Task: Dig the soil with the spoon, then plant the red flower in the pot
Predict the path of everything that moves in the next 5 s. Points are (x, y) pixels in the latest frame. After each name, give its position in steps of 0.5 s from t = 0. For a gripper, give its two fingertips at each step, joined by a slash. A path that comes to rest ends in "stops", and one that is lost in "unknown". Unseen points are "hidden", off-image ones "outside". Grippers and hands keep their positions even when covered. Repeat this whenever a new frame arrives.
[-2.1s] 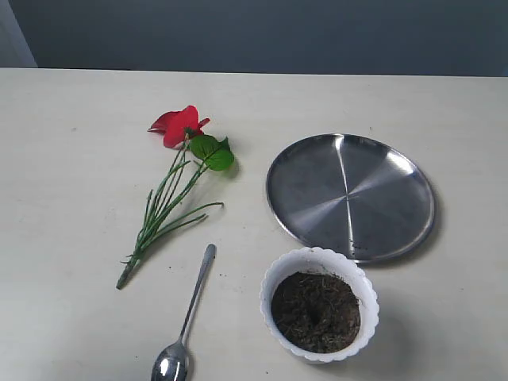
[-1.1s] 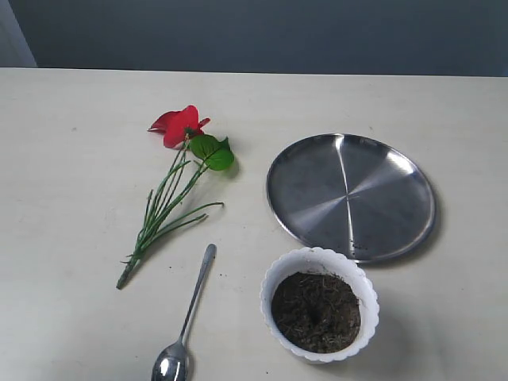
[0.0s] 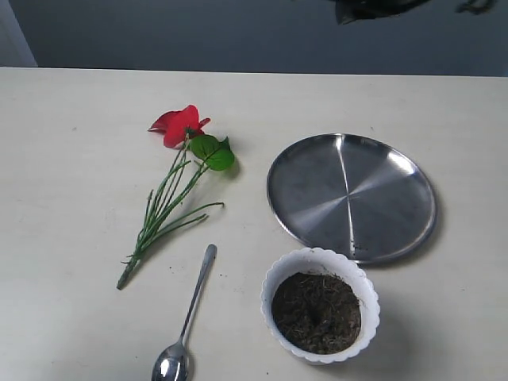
metal spoon: (186, 319) (186, 319) (186, 319) (186, 319) (186, 319) (186, 319) (186, 319) (188, 320) (197, 323) (194, 268) hidden
robot's right gripper: (340, 18)/(340, 18) (226, 152)/(226, 152) (174, 199)/(196, 195) (158, 248)/(203, 242) (172, 263)/(217, 258) (170, 270)/(215, 267) (181, 278)/(225, 278) (176, 273)/(219, 275) (201, 277)/(207, 277) (206, 121)/(213, 121) (298, 76)/(308, 76)

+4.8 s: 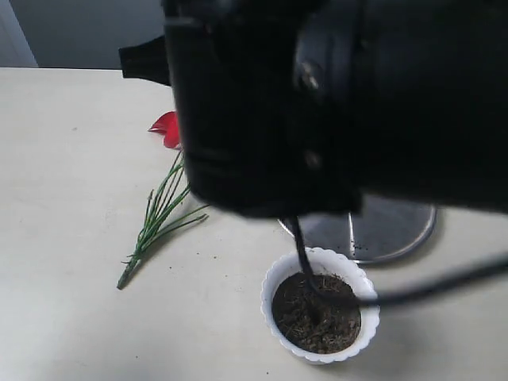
metal spoon: hidden (350, 190) (328, 209) (305, 227) (294, 225) (285, 219) (284, 234) (288, 230) (289, 224) (290, 220) (328, 174)
robot's right gripper: (239, 52)/(248, 51) (358, 126)/(367, 127) (332, 158)/(341, 157) (291, 177)/(299, 174) (276, 177)/(284, 174) (264, 175)/(271, 172) (262, 189)/(269, 186) (276, 160)/(284, 158) (275, 159)/(282, 156) (265, 188)/(272, 184) (324, 106)/(333, 105)

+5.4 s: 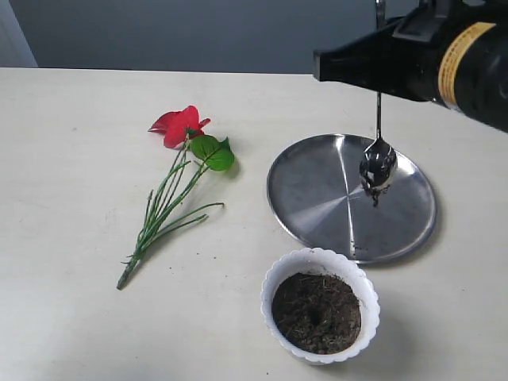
metal spoon: (379, 115) (368, 154) (368, 183) (363, 194) (357, 206) stops
red flower with green stems: (177, 184) (177, 184) (177, 184) (177, 184) (177, 184) (177, 184) (178, 185) (179, 186) (179, 187) (172, 156) (202, 46)
robot's right gripper: (370, 45)/(378, 44) (347, 105)/(353, 103) (335, 144)/(339, 141) (336, 173)/(342, 170) (327, 148)/(337, 144) (209, 146)/(251, 149) (120, 177)/(168, 188) (145, 214)/(189, 223) (158, 221)/(180, 226) (171, 206)/(178, 206) (188, 79)/(197, 79)

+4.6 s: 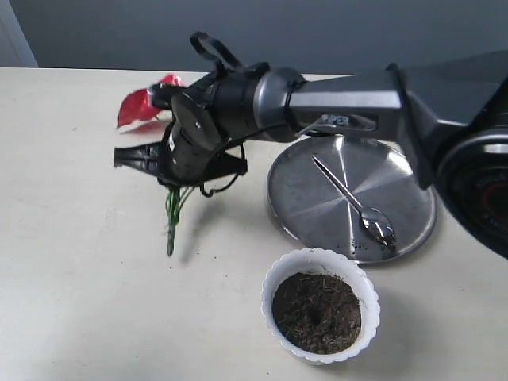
red flower with green stems: (171, 149) (210, 20) (367, 36) (351, 87) (337, 103) (330, 110) (338, 102) (387, 28) hidden (382, 14) (364, 60)
robot's right gripper: (171, 180)/(178, 180) (210, 67)/(219, 67) (357, 104)/(366, 103) (339, 165)/(348, 162) (333, 198)/(343, 193) (337, 198)/(347, 192) (333, 207)/(343, 201) (355, 101)/(366, 99) outside (371, 38)/(377, 39) (379, 65)/(387, 66)

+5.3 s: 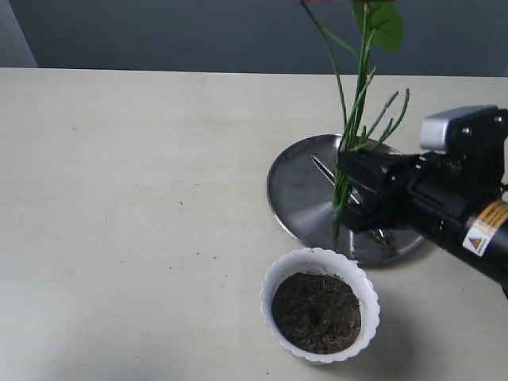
red flower with green stems: (352, 87) (345, 95) (337, 103) (334, 108) (325, 119) (294, 155) (270, 174) (264, 174) (271, 182) (270, 186) (274, 187)
white scalloped pot of soil: (320, 306) (313, 315) (306, 325) stops
robot's right gripper: (346, 154)/(353, 152) (336, 200)/(342, 196) (335, 189)/(341, 185) (324, 207)/(330, 201) (330, 238)/(335, 230) (310, 268)/(315, 260) (308, 272)/(313, 264) (293, 264)/(298, 257) (294, 284)/(299, 276) (295, 284)/(299, 277) (297, 291)/(302, 284)

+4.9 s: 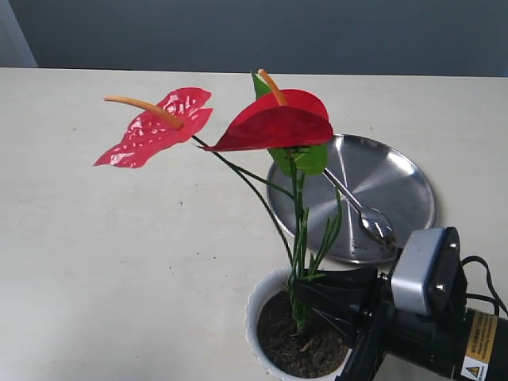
red flower with green stems: (273, 187) (274, 189) (274, 190) (273, 190) (267, 194) (273, 188) (283, 181) (282, 183) stops
robot's right gripper: (297, 290)/(301, 283) (296, 298)/(301, 292) (297, 299)/(302, 293) (298, 299)/(303, 293) (289, 328)/(311, 299) (326, 246)/(354, 226) (361, 196)/(392, 176) (435, 109)/(436, 109) (483, 110)/(483, 110) outside outside

